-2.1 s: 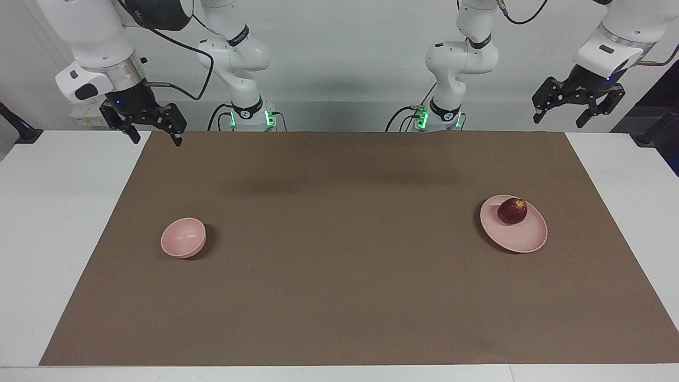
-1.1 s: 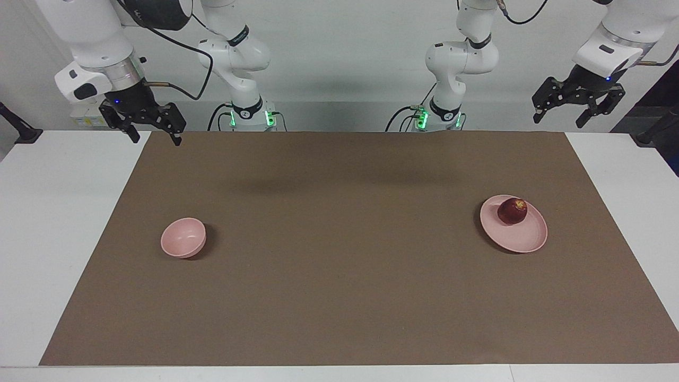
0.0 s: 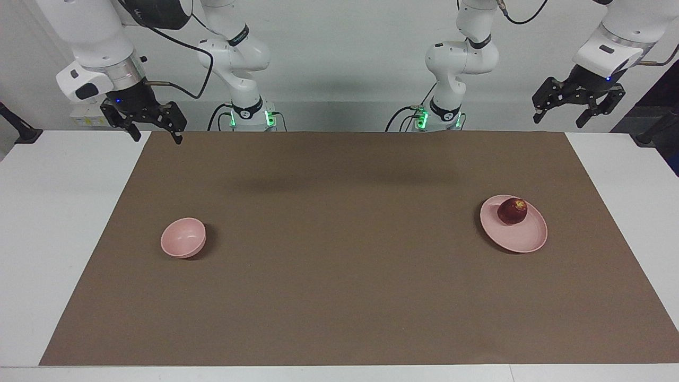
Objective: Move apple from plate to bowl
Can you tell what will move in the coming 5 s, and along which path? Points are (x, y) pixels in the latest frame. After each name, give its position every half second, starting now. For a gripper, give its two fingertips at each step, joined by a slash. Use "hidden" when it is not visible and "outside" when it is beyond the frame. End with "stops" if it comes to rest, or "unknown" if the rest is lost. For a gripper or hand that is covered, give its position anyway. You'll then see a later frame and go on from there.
robot's right gripper: (140, 138)/(178, 141) (143, 134)/(181, 137) (146, 134)/(183, 136) (152, 130)/(187, 134) (158, 128)/(192, 133) (167, 127)/(200, 132) (204, 126)/(231, 135) (234, 135)/(258, 148) (255, 136)/(273, 153) (274, 145)/(289, 166) (301, 149)/(314, 172)

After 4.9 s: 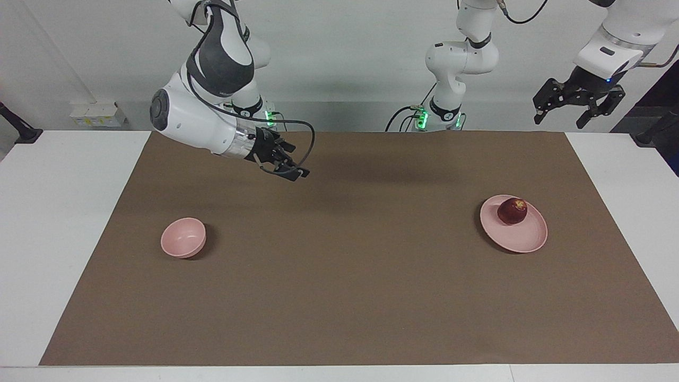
red apple: (512, 211) (512, 211) (512, 211) (513, 211) (514, 210) (514, 211) (515, 211) (519, 213) (523, 211) (505, 203) (470, 194)
robot's left gripper: (539, 121)/(579, 125) (537, 149)/(573, 152) (523, 182)/(556, 185) (508, 211)/(538, 213) (507, 212)/(530, 214) (506, 212)/(528, 214) (506, 213)/(529, 214) (510, 215)/(534, 217) (519, 212)/(544, 214) (499, 201)/(523, 206) (464, 195)/(482, 202)
robot's right gripper: (295, 150)/(307, 173) (322, 156)/(332, 181) (337, 161)/(344, 187) (349, 165)/(355, 192) (361, 166)/(366, 193) (365, 165)/(369, 192) (373, 162)/(376, 190) (385, 159)/(388, 187) (390, 161)/(393, 187) (397, 160)/(400, 185) (403, 159)/(406, 183)

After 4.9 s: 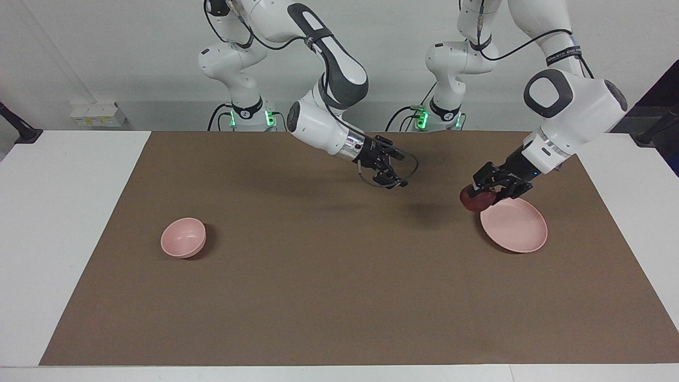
red apple: (476, 197) (443, 181) (424, 172) (415, 167) (412, 165) (411, 164) (405, 164) (390, 163) (364, 166) (328, 177) (286, 191)
robot's left gripper: (472, 196)/(491, 203) (435, 180)/(452, 190) (415, 167)/(431, 176) (405, 163)/(421, 173) (404, 164)/(420, 173) (403, 162)/(420, 172) (402, 158)/(426, 170) (424, 165)/(451, 175) (453, 171)/(485, 178) (494, 180)/(531, 186) (531, 146)/(571, 153)
robot's right gripper: (403, 159)/(406, 183) (411, 159)/(412, 183) (411, 159)/(412, 183) (412, 158)/(413, 182) (415, 160)/(416, 180) (414, 159)/(415, 179) (409, 160)/(410, 179) (392, 164)/(397, 180) (359, 166)/(368, 181) (324, 178)/(339, 190) (279, 193)/(298, 205)

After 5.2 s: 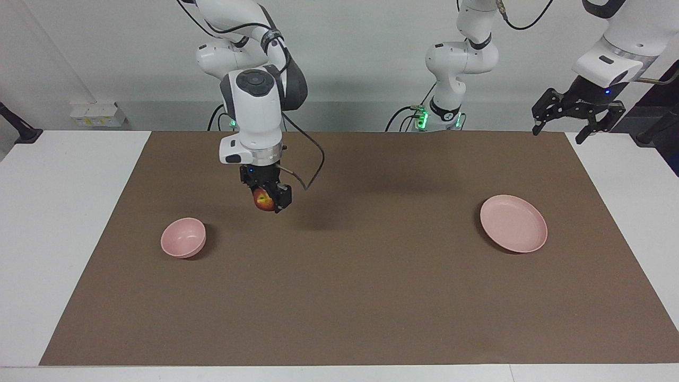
red apple: (267, 196) (212, 211) (176, 220) (172, 230) (180, 241) stops
robot's left gripper: (537, 132)/(577, 140) (536, 125)/(576, 132) (542, 119)/(580, 124) (542, 117)/(579, 122) (544, 117)/(582, 121) (544, 117)/(582, 121) (544, 118)/(583, 122) stops
robot's right gripper: (257, 199)/(276, 212) (200, 214)/(220, 227) (155, 222)/(175, 235) (167, 236)/(188, 246) (160, 240)/(188, 252) (158, 237)/(188, 249) (174, 230)/(198, 247) (182, 221)/(211, 234) (182, 204)/(215, 209) (171, 177)/(208, 180) (167, 158)/(204, 159)

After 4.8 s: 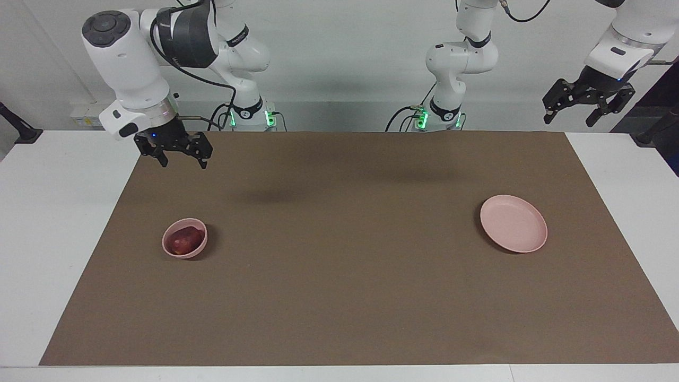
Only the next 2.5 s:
robot's right gripper: (167, 164)/(203, 166) (165, 148)/(202, 149) (166, 144)/(203, 145) (162, 147)/(200, 147) stops

